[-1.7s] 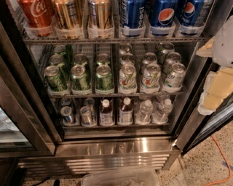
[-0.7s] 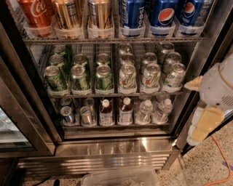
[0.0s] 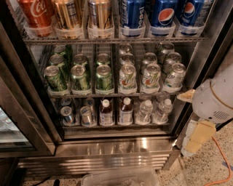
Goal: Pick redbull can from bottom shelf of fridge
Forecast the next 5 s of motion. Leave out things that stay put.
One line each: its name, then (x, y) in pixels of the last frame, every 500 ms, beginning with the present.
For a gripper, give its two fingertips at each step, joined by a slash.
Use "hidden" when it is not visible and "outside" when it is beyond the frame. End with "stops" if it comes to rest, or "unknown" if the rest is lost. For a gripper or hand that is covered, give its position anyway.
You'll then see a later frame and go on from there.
robot gripper with yellow fingers: (177, 97)/(185, 155) (163, 110)/(172, 166) (149, 124)/(159, 178) (143, 129)/(152, 181) (136, 135)/(145, 184) (130, 139)/(138, 185) (124, 140)/(133, 185) (120, 141)/(127, 185) (116, 142)/(121, 185) (109, 137)/(110, 185) (104, 136)/(103, 185)

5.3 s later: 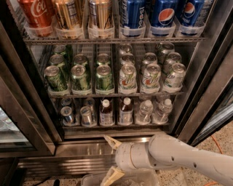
robot gripper with yellow fingers: (104, 136)/(101, 185) (95, 138)/(88, 185) (89, 136)/(77, 184) (93, 129)/(75, 173) (99, 126)/(79, 168) (98, 125)/(77, 166) (95, 123)/(70, 161) (92, 122)/(64, 155) (91, 122)/(60, 150) (101, 122)/(69, 143) (103, 122)/(71, 140)

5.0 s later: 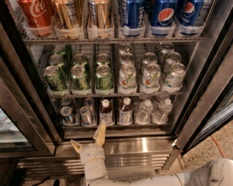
robot gripper with yellow fingers: (103, 122)/(71, 140) (104, 122)/(70, 139) (103, 122)/(67, 137) (98, 122)/(71, 133) (96, 121)/(75, 129) (96, 119)/(77, 127) (94, 117)/(76, 124) (91, 116)/(75, 121) (90, 115)/(75, 120) (96, 113)/(75, 118) (97, 112)/(77, 117)

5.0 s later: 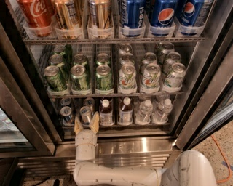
silver and blue Red Bull can: (87, 116) (87, 116) (87, 115) (87, 115) (87, 114) (84, 113) (82, 112) (84, 112) (84, 114) (81, 120) (83, 125)
silver and blue Red Bull can: (90, 106) (90, 106) (90, 106) (90, 106) (90, 106) (90, 106) (90, 107) (90, 106) (90, 107) (90, 111) (89, 113)
robot gripper with yellow fingers: (97, 112)/(77, 117) (95, 112)/(79, 117) (94, 112)/(80, 116) (94, 111)/(80, 115) (94, 111)/(80, 115) (91, 109)/(77, 114) (90, 107)/(75, 113) (91, 107)/(78, 113) (91, 108)/(77, 115) (88, 115)/(73, 122) (91, 119)/(77, 128)

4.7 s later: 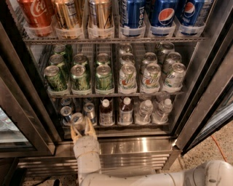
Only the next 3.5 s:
silver and blue Red Bull can: (79, 122) (85, 126) (90, 130) (96, 132) (102, 131) (100, 128) (99, 129) (98, 130)
robot gripper with yellow fingers: (87, 117)/(72, 125) (93, 120)/(79, 129) (99, 122)/(86, 134) (104, 123)/(93, 138) (110, 122)/(98, 137) (107, 120)/(96, 135) (105, 120)/(95, 136) (104, 122)/(96, 138)

